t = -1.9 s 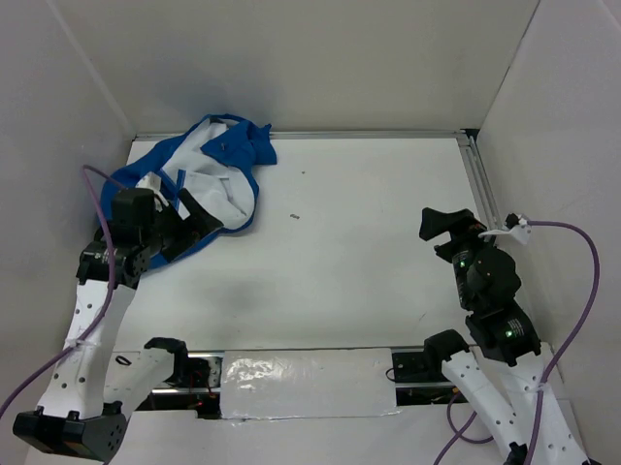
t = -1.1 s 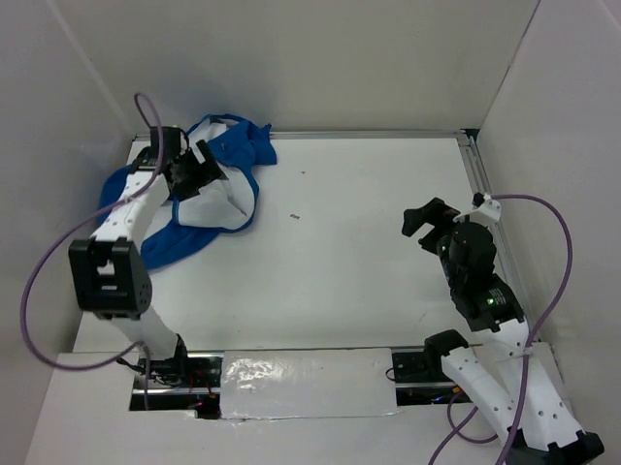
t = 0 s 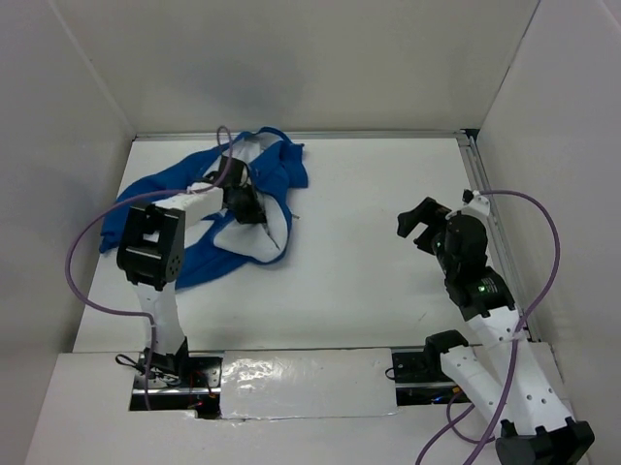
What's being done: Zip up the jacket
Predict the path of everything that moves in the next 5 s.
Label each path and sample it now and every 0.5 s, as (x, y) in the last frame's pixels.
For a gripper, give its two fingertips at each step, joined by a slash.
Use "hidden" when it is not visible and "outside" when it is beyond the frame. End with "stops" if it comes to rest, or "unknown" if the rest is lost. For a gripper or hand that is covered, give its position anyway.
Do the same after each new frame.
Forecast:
blue jacket with white lining: (213, 208) (263, 257) (281, 274) (281, 274) (281, 273) (308, 237) (338, 207) (346, 217) (349, 250) (348, 259) (343, 257)
robot's left gripper: (266, 221)/(266, 221) (293, 294)/(306, 292) (277, 232)/(308, 225) (313, 213)/(338, 221) (327, 218)/(327, 218) (290, 167)/(290, 167) (252, 161)/(252, 161) (248, 161)/(248, 161) (276, 248)/(304, 249) (244, 243)/(275, 234) (214, 273)/(240, 254)
robot's right gripper: (401, 215)/(430, 229) (392, 220)/(420, 233) (384, 242)/(411, 258) (375, 266)/(398, 283) (383, 261)/(387, 264) (408, 160)/(408, 160) (434, 88)/(434, 88) (424, 65)/(424, 65) (362, 167)/(389, 175) (335, 187)/(365, 187) (293, 238)/(324, 231)

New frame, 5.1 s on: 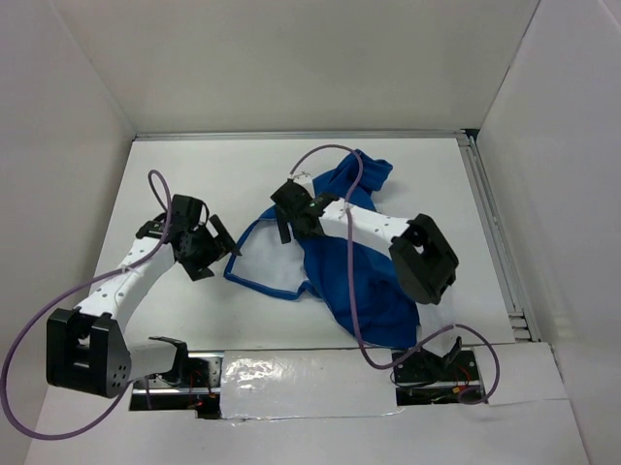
blue jacket with white lining: (342, 257) (340, 254) (356, 232) (367, 219) (365, 221) (365, 221) (367, 219) (377, 213) (383, 218) stops
robot's left gripper: (213, 272)/(238, 253) (226, 257)/(252, 244) (238, 252)/(265, 243) (242, 258)/(270, 251) (230, 267)/(259, 256) (229, 283)/(251, 273) (241, 249)/(241, 249) (302, 202)/(302, 202) (324, 300)/(351, 321) (298, 262)/(327, 268) (309, 264)/(336, 264)
robot's right gripper: (292, 236)/(322, 230) (324, 222)/(328, 222) (407, 159)/(411, 162) (427, 137)/(448, 156) (389, 186)/(419, 203) (382, 233)/(410, 249) (388, 244)/(416, 260) (412, 248)/(439, 270) (413, 248)/(439, 269) (392, 252)/(419, 268) (380, 262)/(406, 277)

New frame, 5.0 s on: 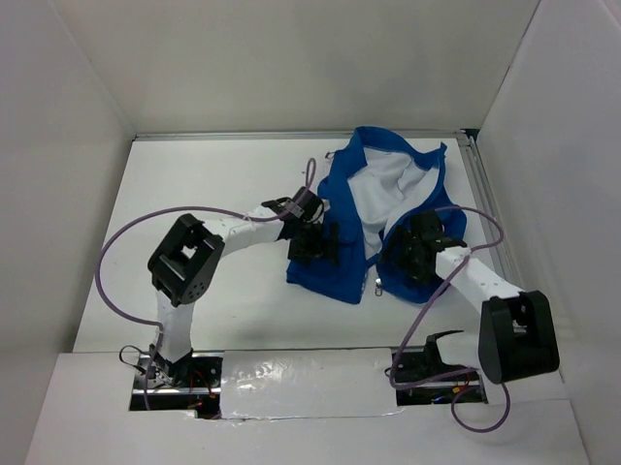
blue jacket with white lining: (379, 221) (348, 213) (336, 210) (337, 210) (337, 210) (338, 210) (338, 210) (338, 210) (338, 210) (338, 210) (340, 217)
robot's left gripper: (309, 264)/(336, 264) (270, 264)/(296, 256) (268, 281)/(297, 277) (283, 299)/(314, 297) (286, 298)/(314, 295) (304, 301)/(305, 301) (307, 299)/(307, 299) stops
robot's right gripper: (379, 262)/(406, 277) (359, 247)/(387, 255) (338, 249)/(366, 248) (343, 257)/(371, 258) (352, 257)/(380, 260) (354, 256)/(382, 260) (353, 251)/(381, 252) (349, 262)/(375, 260) (359, 254)/(363, 254) (356, 250)/(356, 250) (369, 317)/(369, 317)

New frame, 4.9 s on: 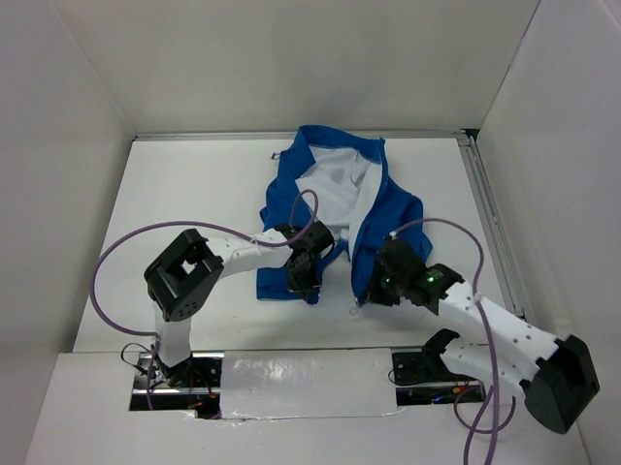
robot's left gripper: (308, 297)/(308, 297) (305, 296)/(305, 296) (303, 297)/(303, 297) (302, 298)/(302, 298) (301, 298)/(301, 298) (307, 284)/(307, 284) (313, 270)/(313, 270) (304, 289)/(304, 289) (299, 306)/(299, 306) stops
robot's right gripper: (362, 299)/(362, 299) (360, 306)/(377, 309) (350, 311)/(370, 309) (344, 313)/(364, 312) (351, 307)/(352, 307) (341, 287)/(341, 287) (340, 274)/(340, 274) (344, 297)/(344, 297) (332, 311)/(353, 308) (328, 309)/(350, 307) (324, 307)/(345, 305)

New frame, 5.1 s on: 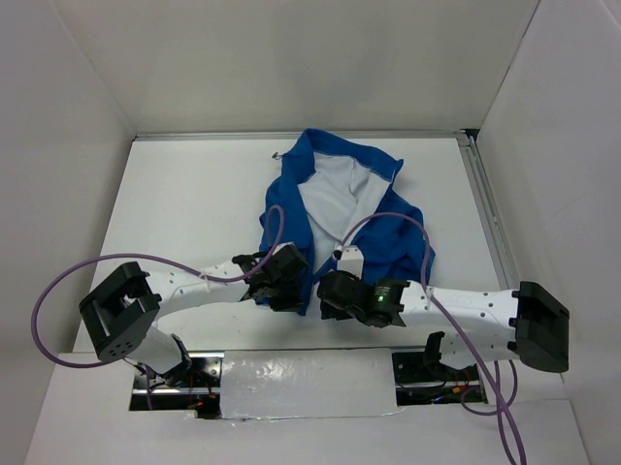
robot's left gripper: (300, 309)/(300, 309) (300, 310)/(300, 310) (300, 311)/(300, 311) (304, 312)/(304, 312) (303, 313)/(303, 313) (299, 310)/(299, 310) (302, 297)/(302, 297) (312, 269)/(312, 269) (311, 267)/(311, 267) (305, 269)/(305, 269) (306, 269)/(306, 269)
robot's right gripper: (322, 306)/(342, 304) (328, 312)/(345, 309) (326, 308)/(345, 307) (325, 305)/(348, 304) (323, 303)/(344, 303) (326, 299)/(329, 300) (328, 281)/(328, 281) (337, 269)/(337, 269) (336, 262)/(336, 262) (335, 265)/(335, 265) (332, 268)/(332, 268)

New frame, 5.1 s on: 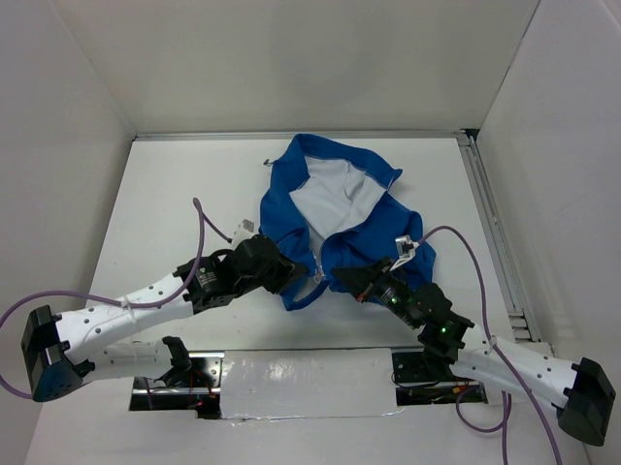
blue jacket with white lining: (343, 221) (341, 225) (339, 230) (338, 231) (336, 232) (336, 232) (334, 231) (337, 229) (340, 225) stops
robot's left gripper: (306, 269)/(306, 269) (287, 286)/(287, 286) (275, 307)/(275, 307) (271, 312)/(271, 312) (267, 315)/(267, 315) (263, 318)/(263, 318) (255, 321)/(255, 321) (272, 288)/(272, 288) (286, 250)/(286, 250) (304, 253)/(304, 253) (310, 258)/(310, 258)
robot's right gripper: (332, 268)/(332, 268) (333, 289)/(333, 289) (324, 320)/(341, 313) (313, 315)/(333, 311) (316, 315)/(332, 313) (312, 312)/(327, 310) (315, 309)/(315, 309) (311, 270)/(311, 270) (316, 266)/(316, 266) (316, 253)/(316, 253) (320, 234)/(320, 234)

